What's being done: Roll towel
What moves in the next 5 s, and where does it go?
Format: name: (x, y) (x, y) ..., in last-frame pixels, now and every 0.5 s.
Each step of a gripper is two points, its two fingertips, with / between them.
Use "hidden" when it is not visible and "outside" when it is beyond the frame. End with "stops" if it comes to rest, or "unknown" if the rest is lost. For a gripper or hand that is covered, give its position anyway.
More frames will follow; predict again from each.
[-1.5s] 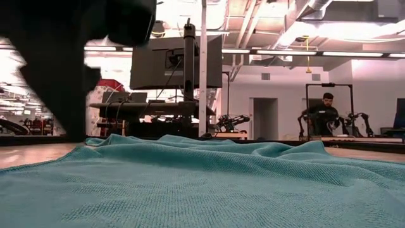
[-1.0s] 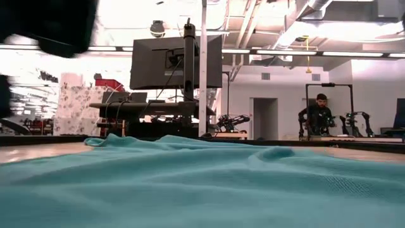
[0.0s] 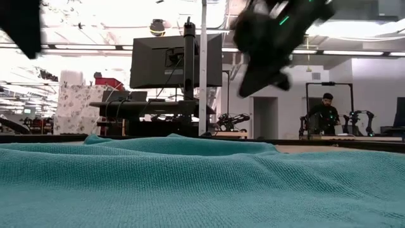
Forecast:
robot's left gripper: (37, 61)/(42, 56) (105, 98)/(112, 90) (115, 104)/(124, 97) (115, 104)/(124, 97) (116, 104)/(126, 97) (116, 104)/(126, 97) (116, 103)/(127, 97) (116, 104)/(127, 97) (132, 90)/(140, 82) (135, 89)/(137, 78) (86, 137)/(84, 126)
robot's right gripper: (240, 96)/(240, 96) (213, 118)/(213, 118) (200, 129)/(200, 129) (202, 136)/(202, 136) (203, 139)/(203, 139) (205, 135)/(205, 135) (208, 141)/(208, 141) (229, 143)/(229, 143) (233, 86)/(233, 86) (271, 55)/(271, 55) (325, 151)/(325, 151)

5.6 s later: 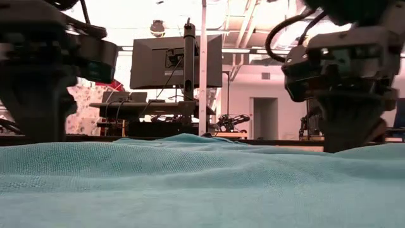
robot's left gripper: (41, 171)/(33, 168) outside outside (121, 96)/(123, 90) (147, 126)/(151, 123) (143, 147)/(148, 146) (143, 147)/(148, 147) (144, 117)/(149, 115) (115, 113)/(119, 107) (133, 98)/(132, 82) (106, 29)/outside
robot's right gripper: (341, 178)/(341, 178) (336, 164)/(336, 164) (289, 109)/(289, 109) (219, 117)/(219, 117) (211, 132)/(211, 132) (219, 144)/(219, 144) (242, 139)/(242, 139) (235, 127)/(235, 127) (245, 120)/(245, 120) (249, 88)/(249, 89) (342, 1)/(316, 28)

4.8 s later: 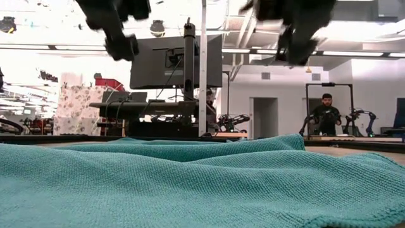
teal towel: (195, 182) (195, 182) (193, 182) (192, 182) (191, 182) (191, 182) (190, 174) (186, 155) (183, 135) (183, 122) (191, 119)
robot's left gripper: (131, 58)/(120, 36) outside outside outside outside outside stops
robot's right gripper: (301, 43)/(295, 59) outside outside (398, 192)/(313, 158) (350, 182)/(294, 157) (394, 208)/(319, 172) (382, 204)/(319, 171) outside/(347, 183) outside outside outside

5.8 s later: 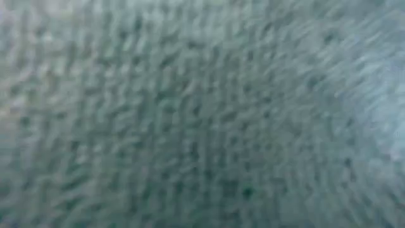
teal towel: (202, 114) (202, 114) (202, 114) (202, 114) (202, 114) (202, 114) (202, 114) (202, 114) (202, 113) (202, 113) (191, 122)
robot's left gripper: outside outside outside outside outside outside outside outside outside outside (51, 35)/(51, 35)
robot's right gripper: outside outside outside outside outside outside outside outside outside outside (366, 32)/(366, 32)

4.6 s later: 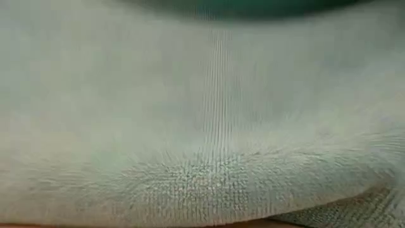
teal towel: (202, 113) (189, 125) (180, 137) (179, 136) (174, 137) (173, 139) (173, 141) (171, 142) stops
robot's left gripper: outside (56, 56)/(56, 56) (96, 86)/(96, 86) (112, 102)/(112, 102) (120, 109)/(120, 109) (124, 116)/(124, 116) stops
robot's right gripper: outside (337, 53)/(337, 53) (266, 89)/(266, 89) (265, 112)/(265, 112) (250, 126)/(250, 126) (244, 132)/(244, 132) (245, 130)/(245, 130) (242, 117)/(248, 126) (230, 133)/(234, 134) (234, 135)/(235, 135) (244, 136)/(245, 136)

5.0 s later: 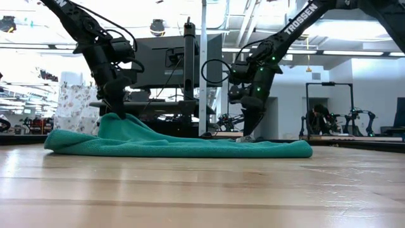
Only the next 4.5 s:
robot's left gripper: (123, 118)/(123, 118) (124, 117)/(124, 117) (124, 117)/(124, 117) (124, 117)/(124, 117) (128, 115)/(128, 115) (127, 116)/(127, 116) (129, 113)/(129, 113) (128, 112)/(128, 112) (129, 112)/(130, 112) (125, 107)/(129, 104)
robot's right gripper: (244, 136)/(245, 136) (246, 136)/(246, 137) (248, 137)/(248, 138) (247, 131)/(247, 131) (242, 122)/(242, 122) (246, 124)/(246, 124) (250, 117)/(250, 117) (254, 119)/(254, 119) (254, 118)/(256, 120) (252, 103)/(256, 112)

